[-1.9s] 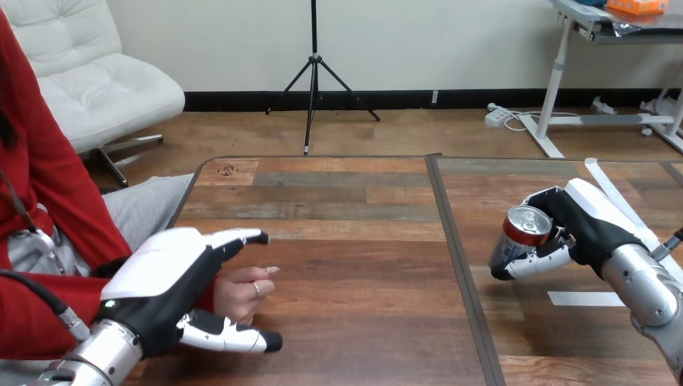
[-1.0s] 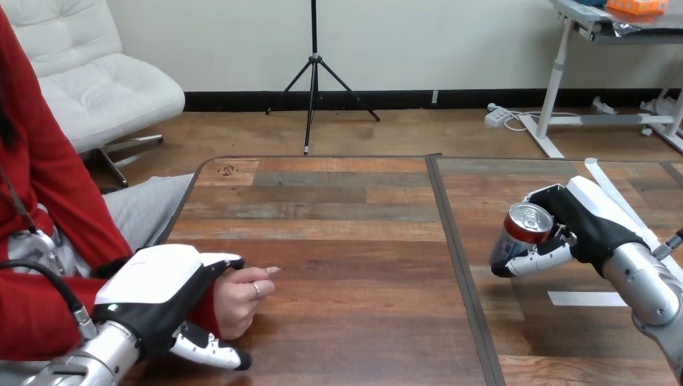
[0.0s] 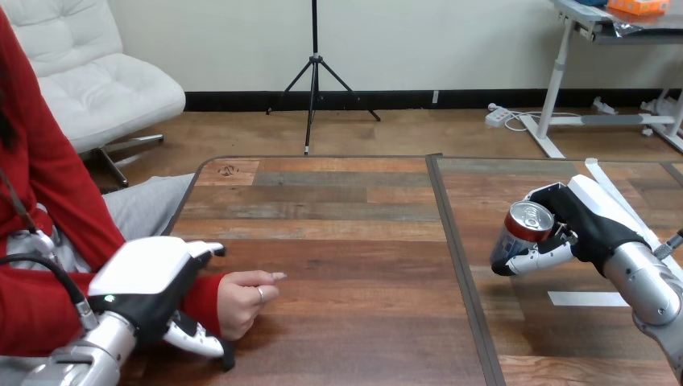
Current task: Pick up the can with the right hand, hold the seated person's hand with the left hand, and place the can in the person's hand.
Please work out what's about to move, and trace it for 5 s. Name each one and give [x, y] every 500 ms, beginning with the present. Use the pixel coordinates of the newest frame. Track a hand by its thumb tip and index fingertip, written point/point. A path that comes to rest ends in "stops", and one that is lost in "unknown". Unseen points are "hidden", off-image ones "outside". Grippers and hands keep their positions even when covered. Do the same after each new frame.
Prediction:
left robot hand: [228, 366]/[224, 253] [216, 355]/[198, 246] [201, 349]/[189, 246] [200, 349]/[190, 257] [206, 349]/[197, 268] [213, 345]/[205, 270] [220, 342]/[213, 272] [223, 337]/[215, 273] [223, 331]/[215, 271] [223, 326]/[213, 270] [224, 324]/[212, 269]
person's hand: [285, 275]/[268, 296] [295, 287]/[274, 305] [302, 293]/[280, 310] [305, 295]/[282, 312] [306, 295]/[284, 311] [306, 293]/[285, 309] [306, 291]/[286, 307] [309, 290]/[288, 306] [313, 291]/[292, 305] [314, 282]/[295, 297] [311, 268]/[295, 287]

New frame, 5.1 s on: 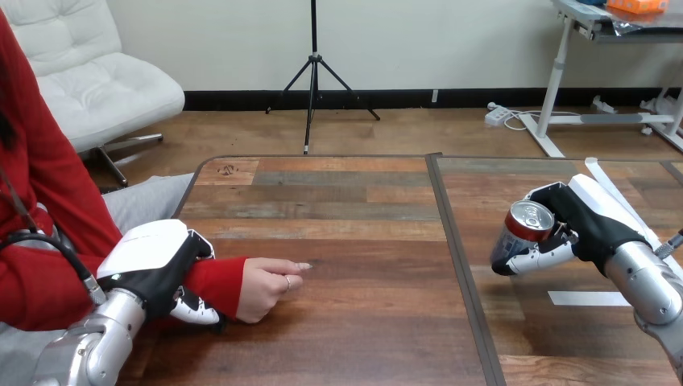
red and silver drink can: [521, 236] [522, 235] [521, 233] [509, 229] [489, 224] [469, 220] [447, 222] [426, 224] [402, 225] [379, 228] [362, 232]
left robot hand: [224, 324]/[211, 269] [220, 323]/[206, 268] [220, 317]/[204, 264] [223, 308]/[206, 256] [228, 297]/[210, 245] [234, 294]/[216, 241] [241, 292]/[223, 240] [248, 289]/[229, 236] [258, 282]/[237, 231] [269, 273]/[247, 222] [275, 265]/[253, 214]
right robot hand: [493, 268]/[520, 209] [494, 265]/[521, 208] [493, 264]/[520, 206] [480, 260]/[508, 203] [459, 254]/[487, 197] [440, 252]/[466, 195] [417, 253]/[444, 195] [396, 254]/[422, 197] [372, 257]/[396, 198] [354, 259]/[371, 201] [346, 261]/[352, 202]
person's hand: [311, 265]/[295, 285] [305, 263]/[292, 284] [305, 259]/[301, 272] [307, 249]/[313, 263] [311, 237]/[327, 254] [314, 231]/[339, 255] [320, 228]/[354, 261] [326, 222]/[359, 254] [334, 210]/[372, 244] [344, 197]/[383, 231] [352, 196]/[388, 230]

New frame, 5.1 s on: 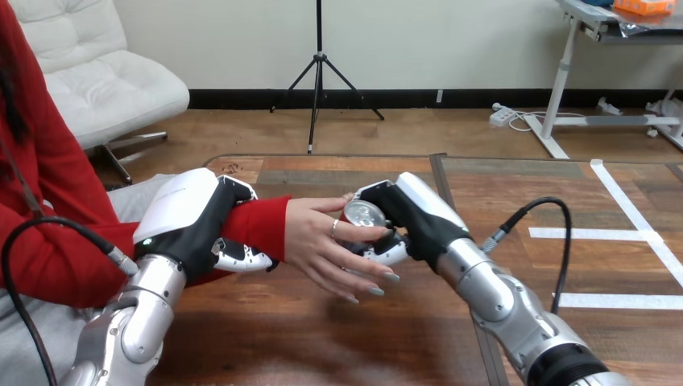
red and silver drink can: [359, 232] [352, 235] [351, 236] [350, 236] [349, 229] [348, 221] [350, 205] [354, 186] [355, 179] [354, 176] [351, 183]
left robot hand: [276, 263]/[254, 212] [275, 260]/[254, 210] [275, 259]/[254, 209] [275, 259]/[254, 209] [275, 256]/[254, 205] [279, 251]/[260, 196] [297, 238]/[274, 177] [331, 208]/[292, 148] [351, 182]/[314, 126] [351, 174]/[317, 120] [352, 170]/[319, 115]
right robot hand: [345, 261]/[349, 203] [341, 261]/[345, 202] [341, 261]/[344, 204] [340, 260]/[341, 204] [340, 254]/[340, 197] [340, 244]/[339, 187] [342, 230]/[341, 171] [344, 213]/[348, 149] [348, 202]/[350, 139] [349, 198]/[351, 139] [345, 196]/[348, 143]
person's hand: [353, 196]/[388, 230] [351, 198]/[383, 229] [350, 202]/[382, 232] [348, 202]/[380, 231] [347, 194]/[379, 223] [345, 185]/[378, 214] [349, 167]/[381, 196] [355, 143]/[388, 172] [354, 132]/[390, 160] [350, 133]/[389, 152] [342, 143]/[382, 156]

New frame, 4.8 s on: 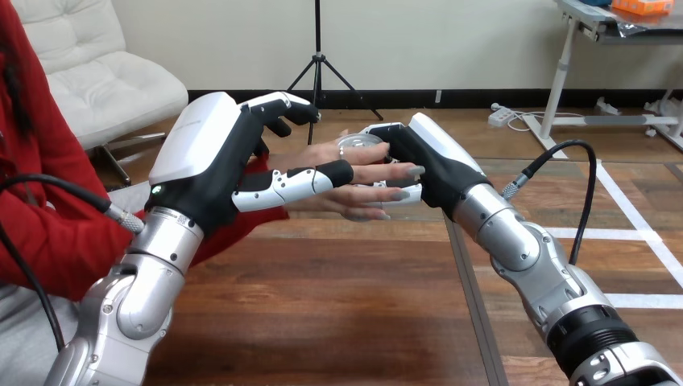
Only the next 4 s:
red and silver drink can: [353, 174] [347, 196] [330, 216] [284, 237] [222, 245] hidden hidden hidden hidden
left robot hand: [351, 170]/[318, 117] [352, 170]/[320, 111] [351, 164]/[320, 98] [344, 150]/[315, 68] [313, 139]/[301, 50] [276, 149]/[276, 62] [249, 167]/[265, 97] [234, 183]/[263, 127] [223, 195]/[263, 150]
right robot hand: [349, 195]/[352, 139] [340, 196]/[341, 150] [332, 197]/[333, 158] [330, 186]/[334, 150] [344, 178]/[349, 140] [360, 190]/[362, 157] [395, 193]/[382, 164] [442, 192]/[400, 156] [480, 192]/[415, 149]
person's hand: [348, 133]/[388, 147] [332, 157]/[373, 170] [305, 176]/[344, 189] [260, 195]/[297, 206] [208, 203]/[242, 214] [198, 208]/[236, 229] [192, 211]/[228, 235] [193, 214]/[230, 245] [193, 216]/[231, 253]

